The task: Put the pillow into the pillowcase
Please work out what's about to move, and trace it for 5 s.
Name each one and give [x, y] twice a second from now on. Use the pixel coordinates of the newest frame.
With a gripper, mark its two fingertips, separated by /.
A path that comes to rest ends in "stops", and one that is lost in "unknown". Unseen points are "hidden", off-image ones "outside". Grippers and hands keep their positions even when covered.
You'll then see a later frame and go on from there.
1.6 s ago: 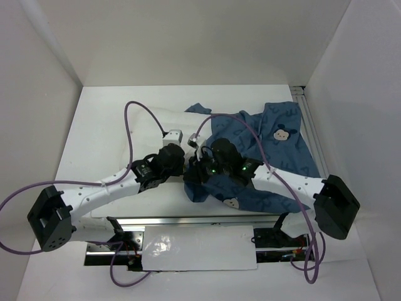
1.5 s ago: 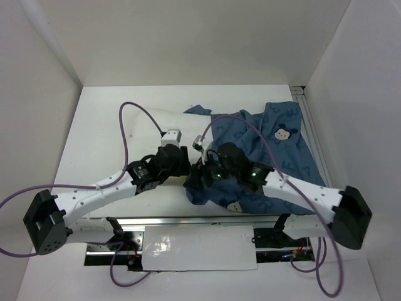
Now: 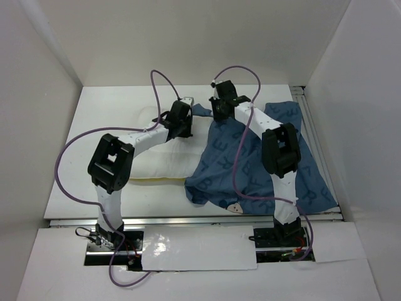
white pillow with yellow trim: [192, 148] [192, 153] [192, 148] [193, 147] [193, 147] [192, 147] [192, 147] [194, 147] [197, 142] [199, 142] [201, 148]
blue cartoon-print pillowcase: [260, 162] [261, 162] [258, 156] [248, 137] [245, 132] [243, 132] [243, 132] [242, 131] [241, 132] [239, 136] [238, 143]
robot's left gripper: [190, 133]/[190, 133] [193, 136]/[193, 136] [197, 129]/[197, 129] [193, 124]/[193, 124] [177, 130]/[195, 136] [178, 180]/[194, 193] [183, 183]/[183, 183] [186, 180]/[186, 180] [197, 168]/[197, 168] [198, 153]/[198, 153] [171, 175]/[190, 177]
robot's right gripper: [214, 119]/[216, 118] [205, 115]/[205, 115] [182, 111]/[182, 111] [167, 110]/[167, 110] [176, 100]/[191, 104] [219, 143]/[238, 144] [213, 178]/[233, 173] [225, 170]/[225, 170] [195, 171]/[195, 171] [191, 169]/[191, 169] [203, 187]/[204, 186]

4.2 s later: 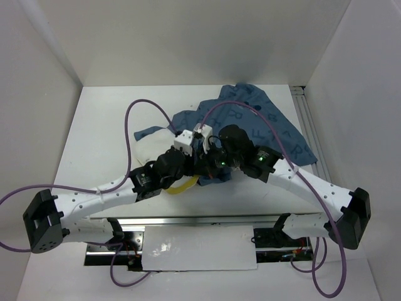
white pillow with yellow trim: [198, 139] [200, 145] [202, 149] [202, 149] [203, 149] [200, 140] [190, 129] [186, 129] [190, 124] stops
blue cartoon-print pillowcase: [240, 132] [239, 139] [237, 145] [237, 145] [239, 145] [232, 137] [214, 123] [203, 122] [197, 118] [197, 119] [199, 121]
robot's left gripper: [197, 157]/[197, 157] [191, 161]/[198, 163] [154, 181]/[174, 178] [133, 161]/[151, 152] [148, 159]/[158, 155] [160, 154]/[160, 154] [160, 140]/[160, 140] [163, 140]/[163, 140] [174, 130]/[174, 130] [154, 128]/[171, 130] [155, 155]/[173, 156]
robot's right gripper: [190, 172]/[190, 172] [196, 174]/[196, 174] [198, 190]/[209, 178] [175, 125]/[191, 118] [174, 127]/[177, 126] [172, 123]/[172, 123] [157, 110]/[158, 110] [152, 113]/[152, 113] [141, 120]/[141, 120] [146, 122]/[161, 113] [184, 135]/[202, 127]

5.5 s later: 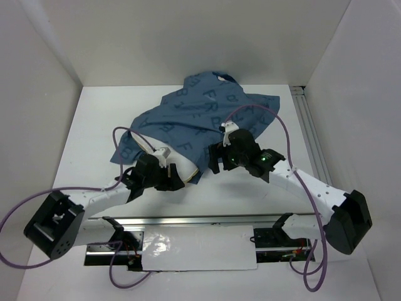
white pillow with yellow trim: [192, 126] [194, 122] [194, 121] [194, 121] [194, 123] [193, 126] [193, 125] [198, 119] [199, 114] stops
blue cartoon-print pillowcase: [199, 122] [200, 122] [200, 122] [197, 127] [194, 135] [194, 139] [194, 138] [200, 133] [206, 126] [202, 128] [202, 125]
robot's left gripper: [173, 183]/[184, 184] [182, 158]/[182, 158] [183, 154]/[183, 154] [183, 151]/[183, 151] [163, 160]/[180, 159] [134, 179]/[152, 168] [131, 181]/[148, 170] [147, 160]/[163, 154] [161, 153]/[174, 147] [175, 144]/[188, 137] [189, 130]/[189, 130]
robot's right gripper: [209, 165]/[226, 158] [195, 177]/[209, 170] [193, 169]/[195, 168] [178, 181]/[178, 181] [177, 199]/[188, 183] [159, 161]/[173, 143] [164, 156]/[169, 148] [179, 130]/[179, 129] [183, 122]/[183, 122] [181, 117]/[181, 116] [192, 108]/[192, 108]

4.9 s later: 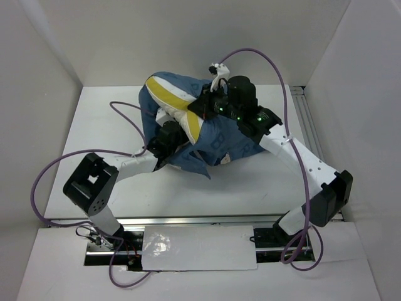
white pillow with yellow trim: [195, 112] [202, 121] [194, 122] [174, 117] [175, 121] [177, 122] [177, 122] [177, 122] hidden [241, 139] [237, 148]
blue cartoon-print pillowcase: [200, 124] [207, 131] [194, 132] [173, 130] [171, 141] [171, 145] [170, 145] [173, 144] [185, 139] [218, 143] [229, 156]
robot's left gripper: [188, 129]/[192, 127] [169, 134]/[169, 134] [157, 139]/[157, 139] [148, 145]/[148, 145] [146, 133]/[149, 132] [154, 174]/[162, 171] [155, 177]/[163, 172] [160, 163]/[160, 163] [149, 143]/[149, 143] [158, 113]/[158, 113] [160, 148]/[160, 148]
robot's right gripper: [189, 106]/[189, 106] [194, 121]/[194, 121] [181, 137]/[182, 137] [169, 139]/[170, 138] [166, 158]/[166, 158] [165, 158]/[166, 158] [165, 158]/[166, 158] [166, 159]/[166, 158] [167, 159]/[167, 159] [195, 160]/[195, 160] [176, 157]/[191, 151]

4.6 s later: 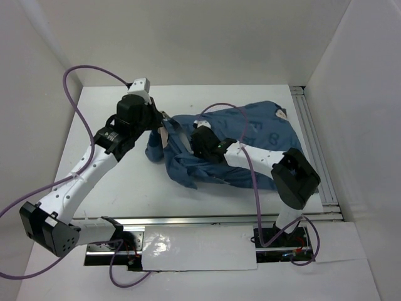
white pillow with yellow trim: [241, 139] [235, 151] [234, 154] [234, 154] [229, 152] hidden hidden hidden hidden hidden hidden
blue cartoon-print pillowcase: [231, 145] [228, 160] [227, 163] [227, 163] [222, 162] [216, 164] [209, 165] [209, 165] [208, 162] [204, 127] [204, 127]
robot's left gripper: [161, 114]/[161, 114] [158, 154]/[158, 154] [161, 151]/[161, 151] [165, 146]/[165, 146] [165, 146]/[165, 146] [164, 146]/[164, 146] [154, 150]/[167, 148] [146, 152]/[165, 148] [175, 160]/[191, 160] [166, 125]/[181, 121] [115, 155]/[129, 142]
robot's right gripper: [195, 160]/[198, 159] [175, 151]/[190, 144] [181, 154]/[194, 147] [184, 171]/[194, 165] [177, 156]/[177, 156] [163, 163]/[163, 163] [163, 149]/[177, 139] [216, 151]/[236, 151] [229, 155]/[248, 158] [219, 116]/[235, 118] [249, 117]/[267, 124]

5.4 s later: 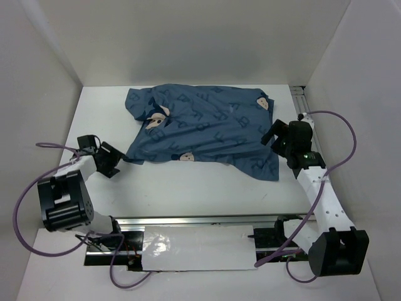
blue cartoon-print pillowcase: [204, 127] [204, 127] [204, 127] [204, 127] [200, 108] [231, 91] [230, 84] [224, 90] [197, 135] [188, 162] [195, 151]
robot's left gripper: [119, 170]/[127, 157] [132, 156]/[132, 155] [130, 148]/[130, 148] [128, 149]/[128, 149] [128, 145]/[128, 145] [124, 120]/[124, 120] [109, 104]/[109, 104] [21, 59]/[21, 59] [33, 69]/[33, 69] [100, 118]/[100, 118] [119, 103]/[133, 96]
robot's right gripper: [264, 138]/[281, 149] [262, 164]/[279, 175] [260, 171]/[278, 181] [263, 164]/[279, 172] [280, 112]/[280, 112] [288, 1]/[288, 1] outside outside [366, 1]/[366, 1] [270, 89]/[270, 89] [269, 90]/[272, 91]

